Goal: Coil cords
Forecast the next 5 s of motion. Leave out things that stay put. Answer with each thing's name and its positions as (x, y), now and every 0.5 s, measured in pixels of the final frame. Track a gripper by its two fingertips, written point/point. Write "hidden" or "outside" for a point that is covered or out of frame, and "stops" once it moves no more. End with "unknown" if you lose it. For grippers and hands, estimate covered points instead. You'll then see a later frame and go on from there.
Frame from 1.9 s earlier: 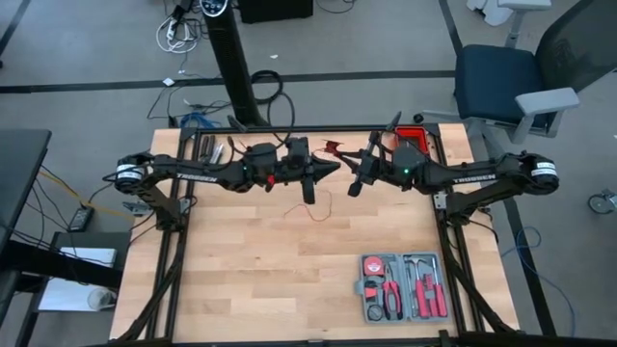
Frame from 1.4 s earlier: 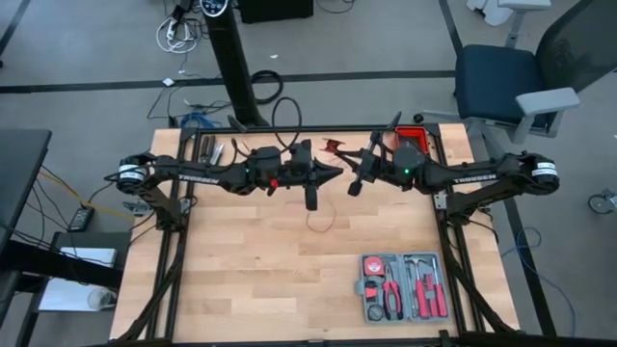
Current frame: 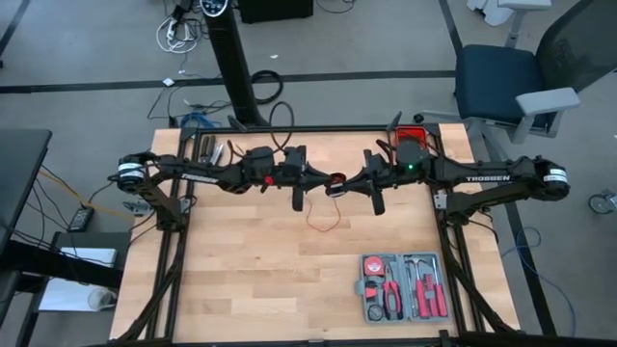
black spool of red wire: (335, 184) (336, 187) (337, 186) (337, 185) (335, 179) (334, 180) (333, 172) (333, 165) stops
thin red wire: (323, 215) (323, 216) (322, 215) (321, 215) (321, 213) (321, 214) (325, 208) (328, 202) stops
robot's left gripper: (332, 178)/(332, 179) (332, 180)/(332, 184) (331, 172)/(331, 177) (329, 171)/(329, 177) (328, 171)/(328, 177) (329, 177)/(329, 177) (328, 170)/(328, 170) (326, 165)/(327, 165) stops
robot's right gripper: (342, 187)/(342, 187) (342, 190)/(342, 189) (343, 190)/(343, 189) (343, 188)/(343, 188) (341, 183)/(341, 183) (338, 188)/(337, 182) (357, 176)/(358, 169) (351, 193)/(352, 186) (349, 192)/(350, 185) (346, 189)/(348, 182) (342, 184)/(343, 181)

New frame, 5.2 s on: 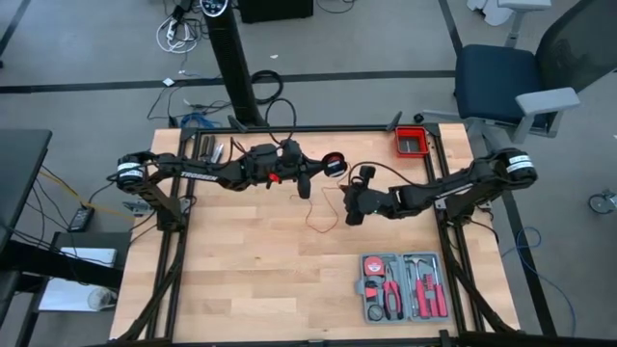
robot's right gripper: (341, 187)/(341, 186) (331, 194)/(331, 194) (326, 203)/(326, 203) (328, 207)/(329, 204) (352, 210)/(353, 201) (358, 206)/(357, 196) (351, 194)/(351, 184) (351, 181)/(355, 171) (348, 188)/(351, 179) (344, 193)/(343, 186) (341, 188)/(338, 185)

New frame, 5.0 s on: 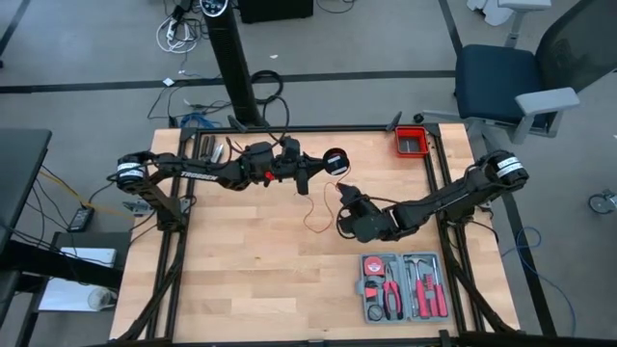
robot's right gripper: (341, 188)/(338, 185) (343, 202)/(339, 200) (341, 191)/(336, 191) (339, 187)/(335, 187) (340, 197)/(341, 193) (339, 199)/(338, 196) (336, 198)/(335, 194) (339, 199)/(335, 195) (343, 188)/(338, 186) (332, 192)/(328, 190) (337, 187)/(338, 179)

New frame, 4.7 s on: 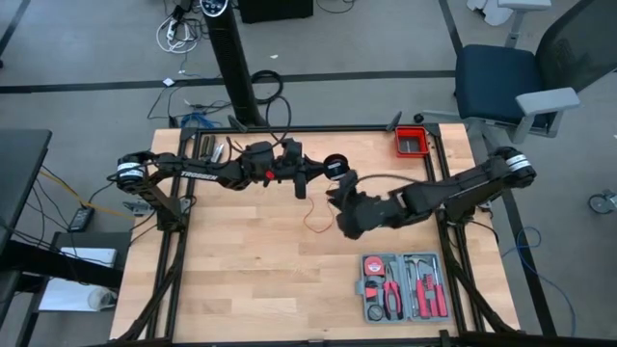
black spool of red wire: (335, 168) (335, 168) (335, 168) (335, 169) (335, 171) (335, 173) (335, 177) stops
robot's right gripper: (330, 199)/(328, 192) (341, 181)/(342, 172) (338, 185)/(339, 177) (340, 182)/(341, 173) (342, 176)/(342, 167) (348, 165)/(348, 156) (342, 170)/(342, 162) (338, 173)/(337, 165) (336, 173)/(335, 166) (336, 174)/(335, 168) (337, 173)/(337, 172)

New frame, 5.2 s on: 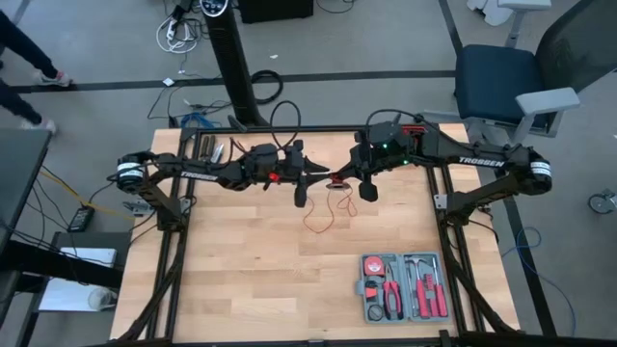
black spool of red wire: (337, 181) (335, 180) (337, 167) (337, 162) (337, 163) (335, 161) (333, 154) (334, 160) (336, 155) (336, 153) (336, 150)
robot's left gripper: (329, 170)/(330, 175) (320, 161)/(321, 167) (313, 142)/(315, 147) (312, 139)/(313, 144) (313, 142)/(314, 147) (314, 156)/(314, 160) (317, 175)/(317, 179) (322, 176)/(322, 180) (333, 184)/(334, 187) stops
robot's right gripper: (338, 175)/(338, 175) (337, 176)/(337, 176) (339, 159)/(339, 159) (340, 156)/(340, 156) (340, 157)/(340, 157) (338, 156)/(338, 156) (337, 147)/(337, 147) (338, 154)/(338, 154) (342, 150)/(342, 149) stops

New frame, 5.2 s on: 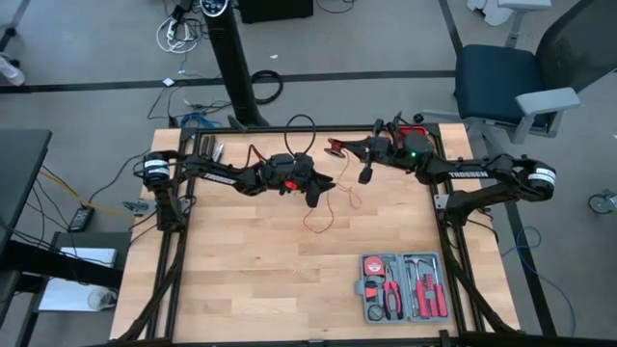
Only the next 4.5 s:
black spool of red wire: (335, 147) (334, 148) (334, 148) (334, 150) (334, 151) (334, 152) (333, 161) (333, 165) (333, 165) (333, 159)
thin red wire: (336, 196) (336, 195) (336, 195) (336, 196) (335, 196) (334, 196) (323, 197) stops
robot's left gripper: (333, 180)/(335, 185) (335, 177)/(337, 182) (335, 172)/(338, 178) (344, 178)/(347, 184) (343, 182)/(344, 183) (331, 183)/(331, 183) (314, 167)/(314, 168) (320, 162)/(320, 163) stops
robot's right gripper: (342, 143)/(342, 143) (341, 145)/(341, 145) (340, 145)/(341, 145) (340, 146)/(340, 146) (340, 147)/(340, 147) (340, 148)/(340, 147) (337, 159)/(338, 159) stops

